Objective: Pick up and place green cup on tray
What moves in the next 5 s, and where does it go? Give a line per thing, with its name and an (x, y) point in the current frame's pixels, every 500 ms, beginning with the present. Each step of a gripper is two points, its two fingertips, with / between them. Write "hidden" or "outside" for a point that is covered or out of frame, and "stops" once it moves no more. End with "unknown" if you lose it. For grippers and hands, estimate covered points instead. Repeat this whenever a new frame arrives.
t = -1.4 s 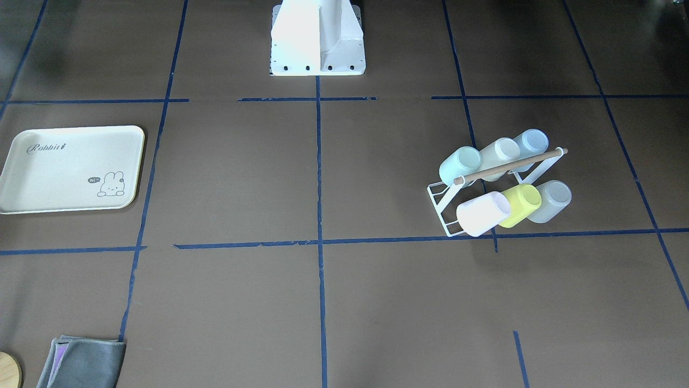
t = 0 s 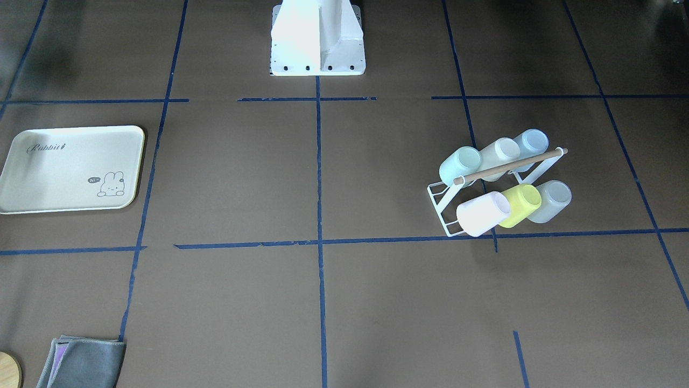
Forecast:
white rabbit tray: (71, 169) (71, 169) (71, 169) (71, 169) (71, 169) (71, 169) (71, 169) (70, 170) (67, 175) (53, 177) (108, 190)
robot's right gripper: outside outside (13, 163)/outside (24, 163)/outside (21, 164)/(1, 163) (17, 161)/outside (16, 160)/outside (10, 161)/(5, 161) (5, 161)/(2, 161) outside (0, 166)/outside

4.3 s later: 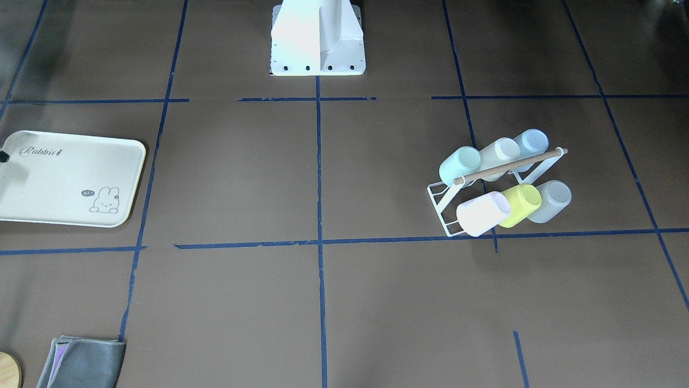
white rabbit tray: (66, 178) (78, 183) (142, 198) (204, 188) (267, 170) (319, 155) (322, 161) stops
robot's left gripper: outside outside outside outside outside outside outside outside outside/(686, 111) outside/(640, 90) (654, 81)/(595, 68)
robot's right gripper: outside outside (57, 175)/(55, 175) (175, 162)/(173, 162) (239, 144)/(237, 144) (257, 138)/(255, 139) (265, 135)/(251, 139) (252, 139)/(216, 144) (213, 153)/(172, 155) (157, 163)/(112, 169) (99, 169)/(50, 174)

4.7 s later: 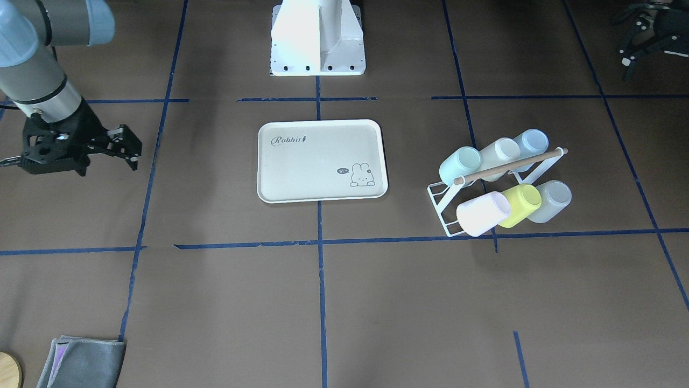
robot's left gripper: (687, 93)/(626, 79) (627, 81)/(574, 67) (570, 87)/(538, 76) (509, 90)/(508, 83) (468, 103)/(491, 90) (451, 126)/(478, 109) (439, 151)/(468, 133) (445, 163)/(474, 144) (448, 174)/(477, 154) (450, 179)/(478, 159) (453, 180)/(477, 163)
robot's right gripper: (134, 166)/(86, 172) (83, 168)/(34, 173) (71, 164)/(23, 169) (72, 163)/(24, 168) (72, 163)/(24, 168) (71, 163)/(23, 168) (71, 163)/(23, 167) (69, 163)/(21, 167) (68, 161)/(21, 165) stops

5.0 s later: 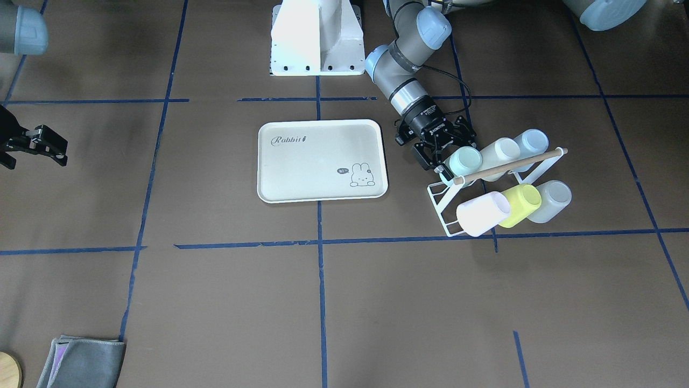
pale green cup: (461, 166) (465, 166) (468, 167) (472, 163) (474, 158) (472, 155) (472, 151) (477, 143) (484, 134) (481, 119) (466, 97)
robot's left gripper: (453, 180)/(477, 163) (457, 180)/(477, 166) (461, 180)/(482, 166) (466, 175)/(487, 161) (467, 171)/(487, 157) (466, 167)/(487, 153) (466, 162)/(487, 148) (465, 158)/(487, 144) (470, 150)/(493, 135) (488, 127)/(510, 114) (482, 92)/(497, 88)

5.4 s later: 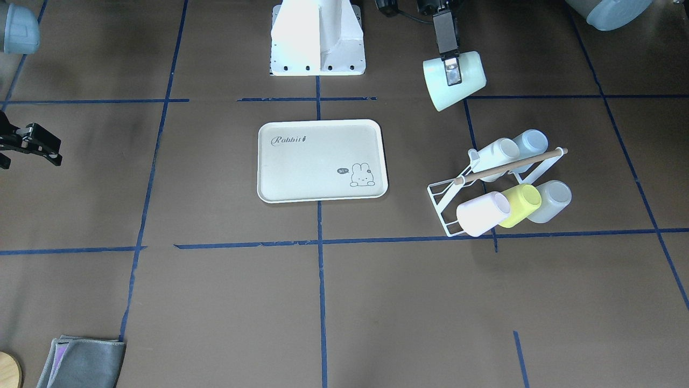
pale green cup: (454, 80) (391, 90) (352, 106) (331, 127) (328, 139) (328, 150) (325, 154) (320, 153) (322, 151) (325, 150) (328, 152)
robot's left gripper: (453, 86)/(454, 87) (399, 92)/(382, 91) (351, 126)/(328, 119) (340, 145)/(315, 133) (339, 157)/(315, 144) (342, 167)/(319, 155) (333, 167)/(311, 155) (330, 166)/(308, 154) (331, 166)/(305, 151) (331, 163)/(299, 145) (321, 154)/(290, 134)
robot's right gripper: (58, 162)/(11, 166) (58, 162)/(11, 166) (58, 162)/(10, 165) (58, 162)/(10, 166) (52, 162)/(4, 166) (14, 164)/outside outside outside stops

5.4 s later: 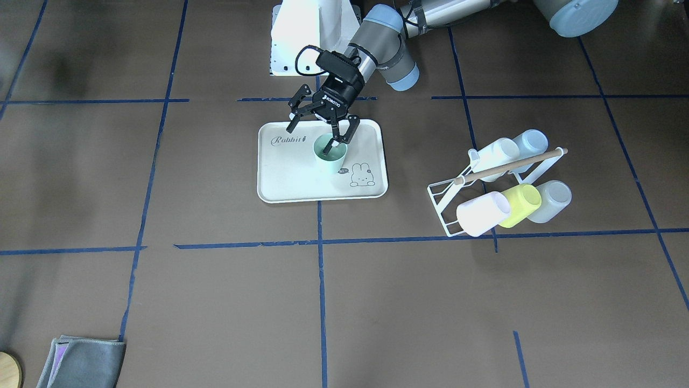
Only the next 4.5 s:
robot's left gripper: (320, 154)/(288, 133) (319, 146)/(284, 125) (345, 160)/(306, 137) (474, 185)/(424, 160) (656, 205)/(599, 181) outside outside outside outside outside

